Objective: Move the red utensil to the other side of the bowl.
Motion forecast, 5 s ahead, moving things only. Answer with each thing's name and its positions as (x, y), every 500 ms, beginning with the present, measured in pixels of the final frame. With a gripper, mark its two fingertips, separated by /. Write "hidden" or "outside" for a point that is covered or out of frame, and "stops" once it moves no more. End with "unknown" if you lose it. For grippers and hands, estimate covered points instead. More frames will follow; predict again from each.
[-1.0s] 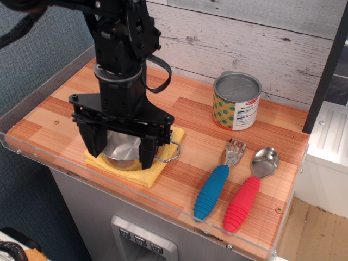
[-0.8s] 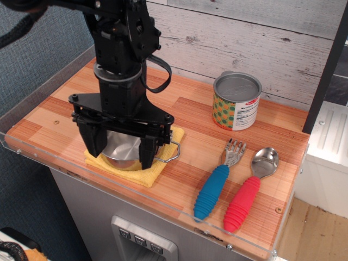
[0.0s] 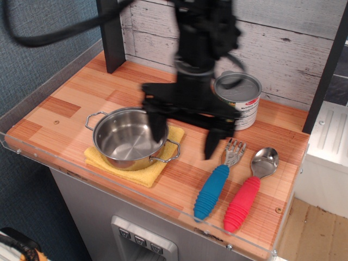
red-handled spoon: (250, 191) (250, 191) (250, 191) (250, 191) (250, 191) (250, 191) (249, 192) (223, 168) (166, 141) (117, 122) (79, 106)
black robot gripper: (158, 142)/(208, 159) (201, 156)/(244, 170) (234, 176)/(266, 185) (235, 184)/(277, 197) (234, 190)/(279, 204) (236, 192)/(271, 203) (238, 191)/(260, 197) (212, 166)/(236, 173) (157, 141)/(179, 149) (111, 120)/(130, 127) (75, 103)/(91, 110)

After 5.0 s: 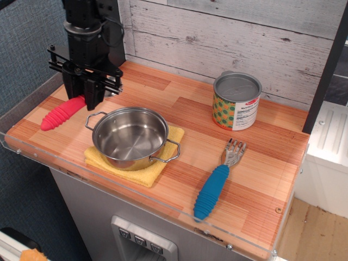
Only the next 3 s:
red-handled spoon: (79, 106) (73, 106) (73, 110) (74, 115) (76, 120) stops
black robot gripper: (75, 103)/(91, 110) (69, 104)/(84, 110) (71, 108)/(85, 114) (63, 109)/(87, 117) (56, 110)/(89, 121) (62, 93)/(97, 103) (77, 72)/(116, 80)

